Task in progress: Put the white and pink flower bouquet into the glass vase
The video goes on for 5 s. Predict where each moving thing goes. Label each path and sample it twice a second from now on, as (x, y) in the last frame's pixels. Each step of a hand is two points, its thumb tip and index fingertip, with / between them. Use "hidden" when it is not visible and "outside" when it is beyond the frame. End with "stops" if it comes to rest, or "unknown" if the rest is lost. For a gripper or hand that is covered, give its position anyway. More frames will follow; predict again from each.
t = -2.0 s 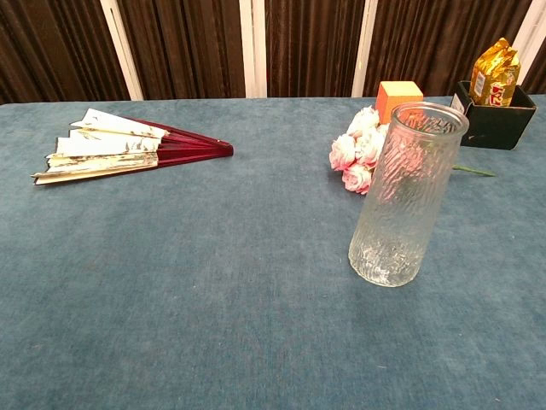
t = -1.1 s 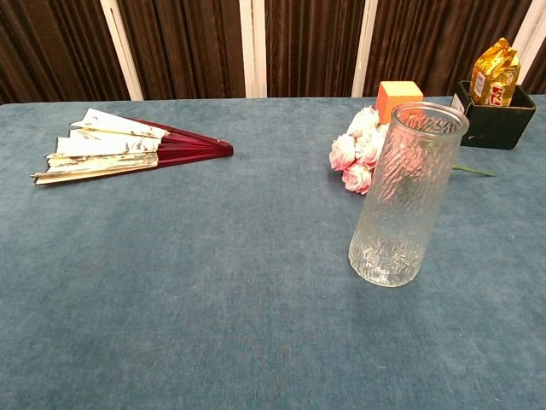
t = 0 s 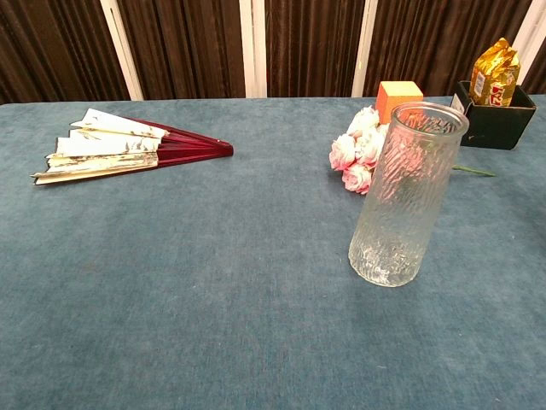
white and pink flower bouquet: (399, 154) (399, 154) (399, 154) (399, 154) (399, 154) (401, 156) (408, 138) (438, 72) (488, 8) (504, 0) (484, 0)
five-fingered robot hand: outside (485, 167)/(456, 90) (444, 171)/(403, 107) (421, 171)/(385, 109) (407, 171)/(380, 124) (405, 167)/(387, 134) (414, 145)/(402, 119) (424, 115)/(413, 91) outside outside outside

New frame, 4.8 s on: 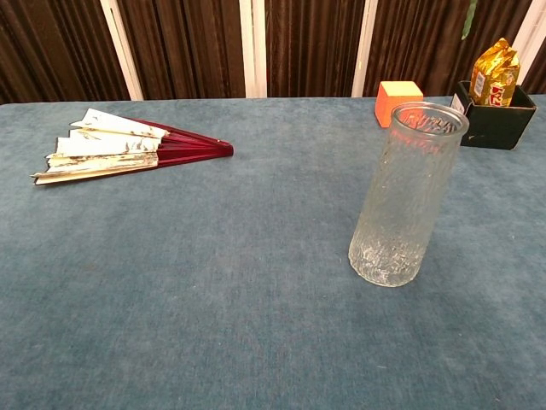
white and pink flower bouquet: (495, 0) (468, 0) (451, 0) (455, 0) (451, 20) (443, 47) (436, 74) (435, 86) (439, 87) stops
five-fingered robot hand: outside outside outside outside outside outside (456, 4)/(431, 17) (479, 11)/(477, 28) outside outside outside

